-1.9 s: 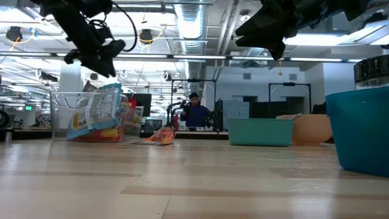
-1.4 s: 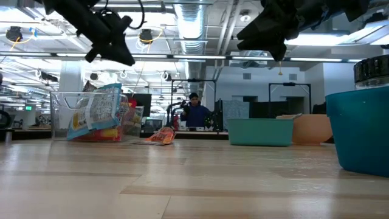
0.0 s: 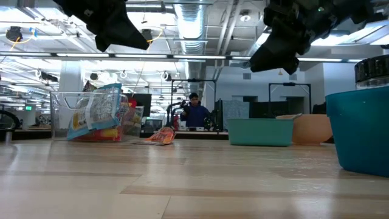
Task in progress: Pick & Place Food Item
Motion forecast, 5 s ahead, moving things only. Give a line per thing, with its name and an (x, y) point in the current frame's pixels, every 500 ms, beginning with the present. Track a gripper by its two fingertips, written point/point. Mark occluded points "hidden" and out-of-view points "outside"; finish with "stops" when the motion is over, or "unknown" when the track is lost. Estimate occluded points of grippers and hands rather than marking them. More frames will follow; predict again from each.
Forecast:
teal plastic bin: (362, 131) (362, 131) (362, 131) (362, 131) (362, 131) (362, 131) (362, 131) (355, 131) (345, 131) stops
robot's right gripper: (251, 62)/(252, 69) (252, 63)/(252, 70) (288, 88)/(291, 95) (357, 87)/(361, 92) outside outside outside outside outside outside outside

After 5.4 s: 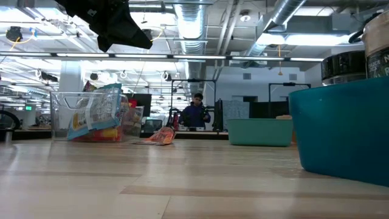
robot's right gripper: outside outside outside outside outside outside outside outside outside outside (388, 72)/outside

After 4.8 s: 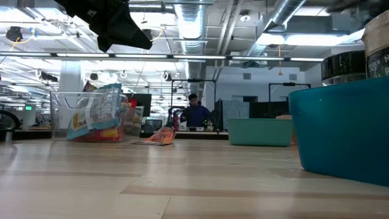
black spoon: (359, 6) (314, 36) (280, 60) (268, 82) (265, 111) (258, 114) (257, 113) (257, 113) (257, 113) hidden hidden
robot's right gripper: outside (320, 57)/(320, 57) (273, 64)/(273, 64) (256, 77)/(256, 77) (261, 114)/(261, 114) (253, 114)/(253, 114) (253, 113)/(254, 114) (254, 114)/(255, 114) (254, 114)/(254, 114) (257, 127)/(258, 127) (256, 127)/(256, 127)

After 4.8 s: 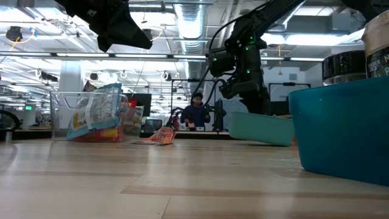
robot's right gripper: (257, 127)/(257, 127) (255, 127)/(256, 127) (256, 126)/(257, 126) (250, 114)/(252, 114) (250, 104)/(251, 105) (248, 78)/(248, 78) (287, 69)/(287, 69) (342, 78)/(342, 78) outside outside outside

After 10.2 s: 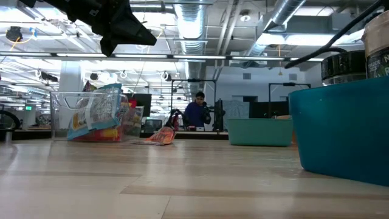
robot's right gripper: outside outside (388, 142)/outside outside outside outside outside outside (342, 89)/(342, 89) (290, 69)/(290, 69) (283, 73)/(283, 73)

